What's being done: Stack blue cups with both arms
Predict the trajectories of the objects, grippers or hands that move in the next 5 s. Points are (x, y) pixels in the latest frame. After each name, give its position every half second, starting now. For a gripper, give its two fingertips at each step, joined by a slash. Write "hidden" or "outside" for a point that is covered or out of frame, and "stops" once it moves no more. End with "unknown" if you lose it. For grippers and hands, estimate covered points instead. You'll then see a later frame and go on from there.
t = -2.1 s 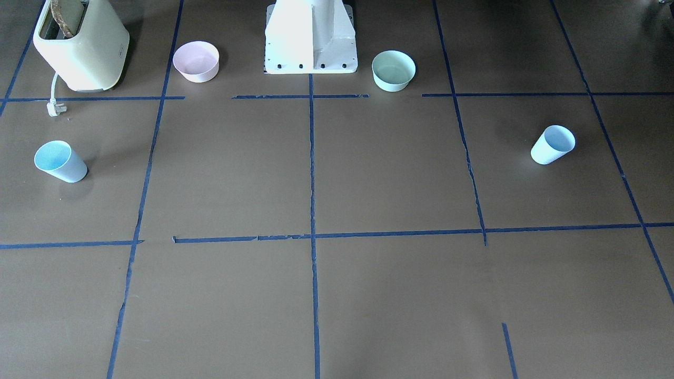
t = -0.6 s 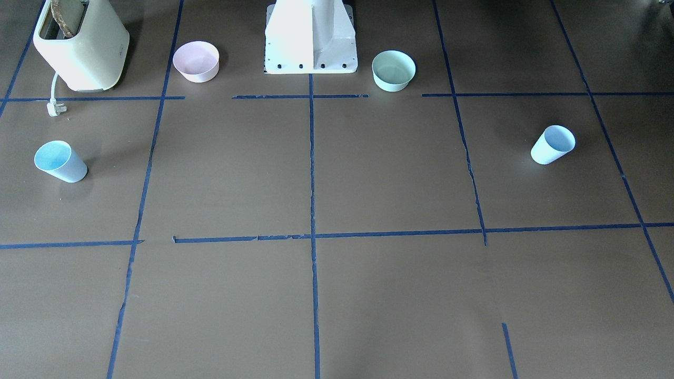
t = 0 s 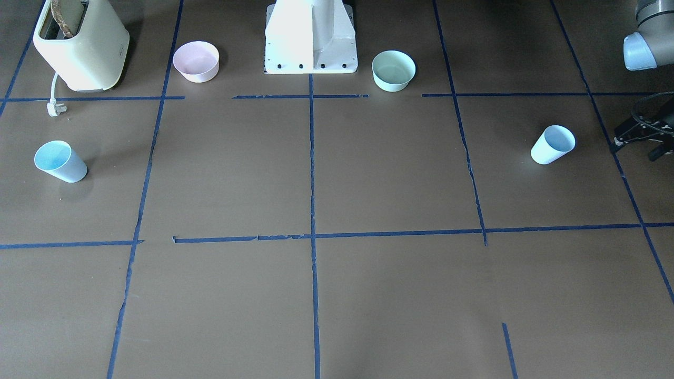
light blue cup: (553, 144) (553, 144) (552, 144) (551, 145) (549, 145) (500, 149) (414, 156) (329, 163) (312, 164) stops
robot's left gripper: (647, 159)/(611, 152) (612, 151)/(579, 146) (592, 148)/(560, 143) (581, 149)/(558, 146) (565, 149)/(564, 148) (540, 155)/(538, 155) (420, 166)/(418, 165) (331, 163)/(330, 162) (327, 162)/(325, 162) (344, 159)/(318, 157) (450, 153)/(410, 144)

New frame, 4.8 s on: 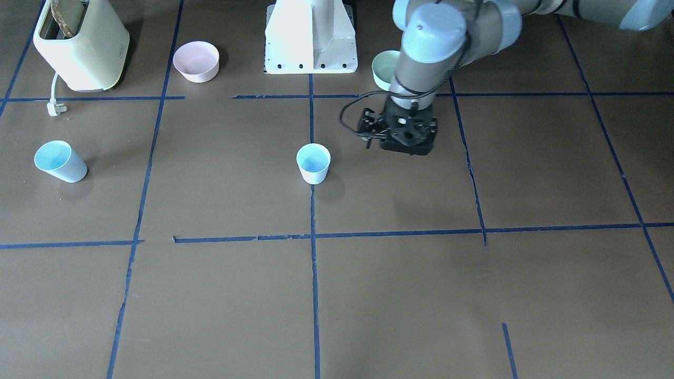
light blue cup: (61, 161) (61, 161) (61, 161) (61, 161) (61, 161) (61, 161) (77, 159) (98, 156) (133, 150) (212, 133) (272, 124)
robot's left gripper: (406, 152)/(367, 145) (576, 158)/(533, 145) outside outside stops
robot's right gripper: outside outside outside outside (37, 158)/outside (49, 156)/(9, 161) (51, 160)/(31, 162) (59, 160)/(58, 160) (125, 152)/(124, 152) (234, 126)/(232, 126) (287, 120)/(285, 120)

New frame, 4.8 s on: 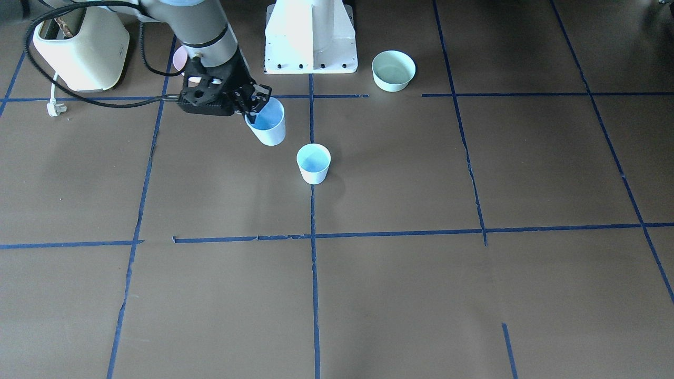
light blue cup: (266, 121) (283, 130) (300, 139) (313, 147) (313, 156) stops
robot's right gripper: (277, 117)/(275, 117) (294, 131)/(293, 131) (298, 140)/(297, 140) (297, 144)/(295, 143) (310, 145)/(276, 141) (246, 157)/(204, 157) (75, 166)/(27, 176) outside outside stops

